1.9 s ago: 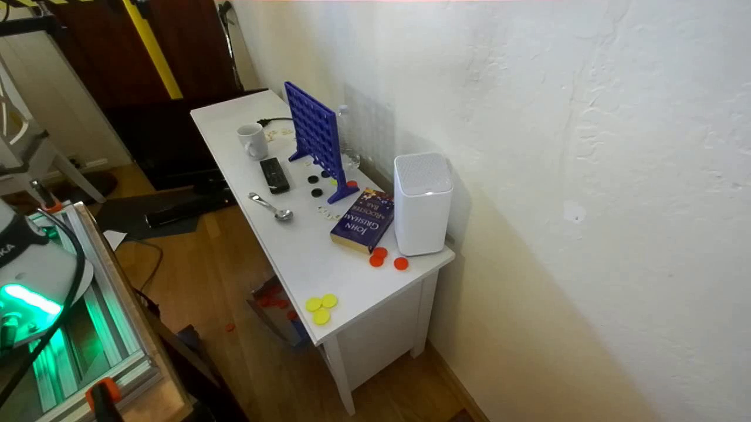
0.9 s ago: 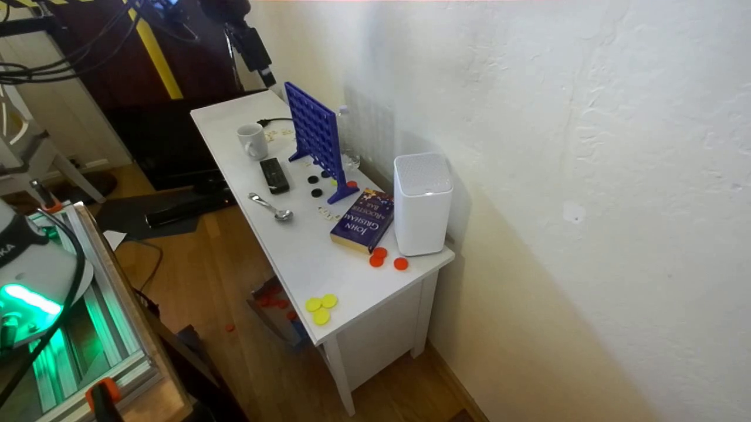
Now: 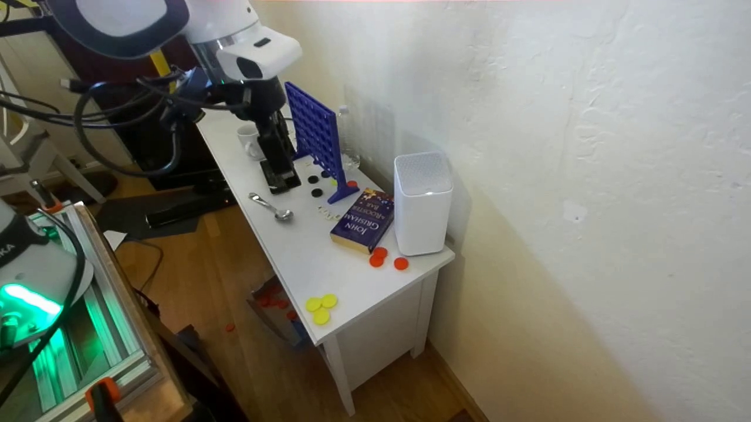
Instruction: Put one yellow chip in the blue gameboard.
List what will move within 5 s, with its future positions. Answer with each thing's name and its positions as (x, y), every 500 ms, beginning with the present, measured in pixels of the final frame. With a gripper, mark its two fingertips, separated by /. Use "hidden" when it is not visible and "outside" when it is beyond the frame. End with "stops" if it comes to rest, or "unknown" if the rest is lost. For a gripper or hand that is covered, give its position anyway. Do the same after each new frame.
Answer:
gripper: (296, 184)/(292, 157) (303, 213)/(302, 183) (315, 235)/(314, 203) (337, 272)/(332, 237) (334, 301)/(326, 265) (338, 300)/(329, 264) (334, 307)/(326, 272) (337, 308)/(328, 274) (336, 311)/(327, 276) (336, 310)/(328, 282) (336, 311)/(327, 282)

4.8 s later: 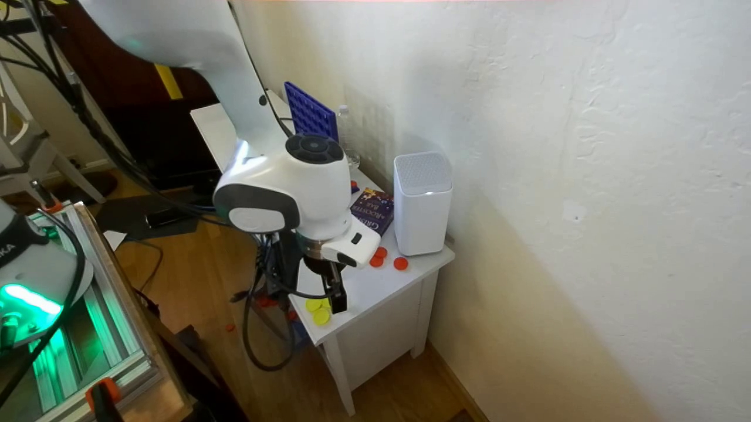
yellow chip: (330, 301) (330, 301) (330, 301) (330, 301) (327, 301) (322, 274) (320, 214) (319, 148) (317, 97) (314, 93) (313, 100)
gripper: (336, 311)/(328, 282) (337, 311)/(329, 283) (338, 316)/(330, 288) (338, 314)/(330, 291) (336, 309)/(331, 296) (330, 290)/(325, 279) (323, 212)/(315, 206) (327, 129)/(318, 127) (321, 84)/(312, 84) (320, 87)/(311, 86) (318, 95)/(309, 93)

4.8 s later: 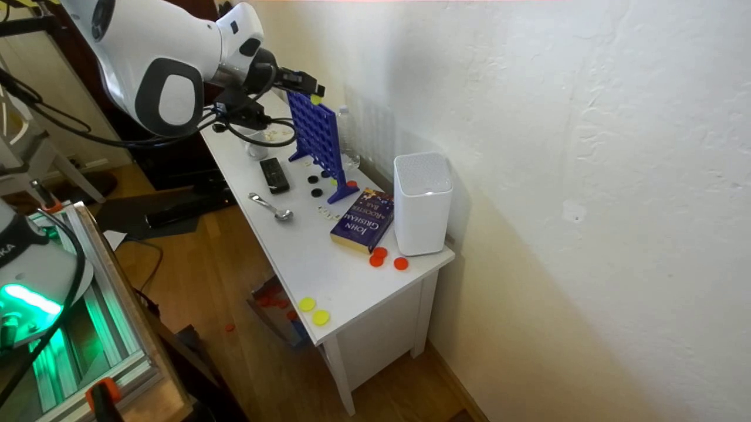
yellow chip: (316, 98) (310, 102) (309, 100) (315, 83) (320, 91) (326, 100) (329, 107) (329, 107) (331, 102) (331, 87) (323, 71)
gripper: (321, 91)/(312, 90) (315, 95)/(305, 93) (314, 94)/(304, 93) (321, 74)/(311, 72) (332, 76)/(322, 73) (334, 90)/(324, 86) (334, 102)/(325, 98) (334, 102)/(325, 98) (336, 97)/(327, 92) (337, 85)/(328, 80) (326, 61)/(316, 55)

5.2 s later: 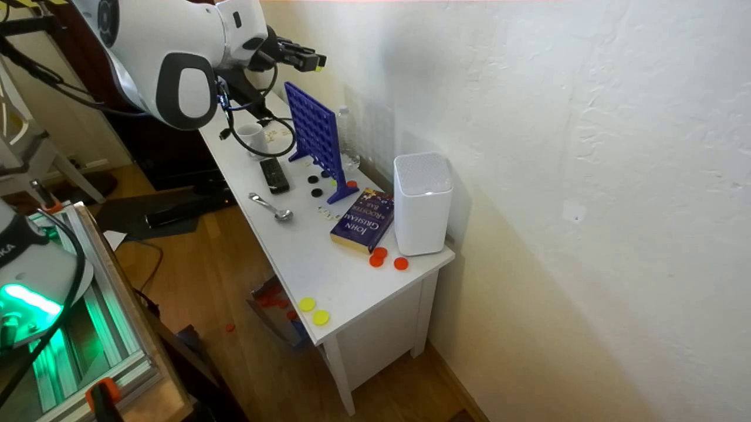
yellow chip: (318, 66) (324, 59) (323, 77) (325, 106) (329, 110) (329, 109) (328, 103) (327, 98) (331, 101) stops
gripper: (322, 60)/(312, 55) (328, 52)/(318, 46) (327, 73)/(318, 67) (330, 102)/(320, 95) (333, 105)/(324, 98) (336, 107)/(327, 100) (331, 97)/(321, 90) (331, 91)/(320, 84) (339, 95)/(329, 88) (338, 100)/(328, 93) (338, 101)/(328, 94)

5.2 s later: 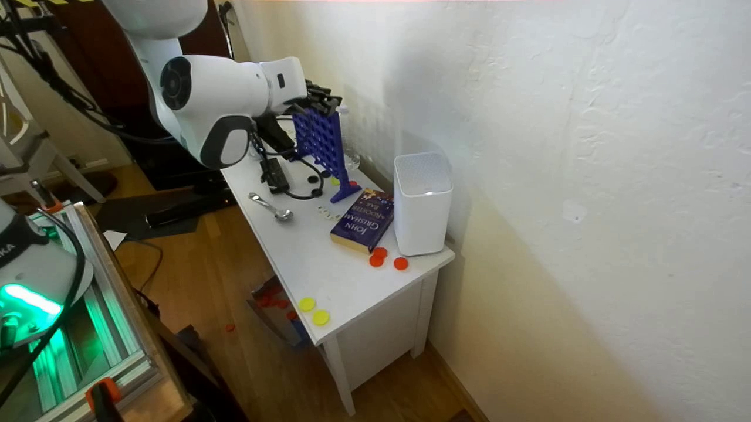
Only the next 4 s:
gripper: (338, 101)/(328, 94) (336, 103)/(327, 95) (336, 103)/(327, 95) (337, 109)/(319, 95) (333, 101)/(307, 82) (315, 53)/(290, 40) (314, 19)/(292, 14) (240, 2)/outside (194, 9)/outside

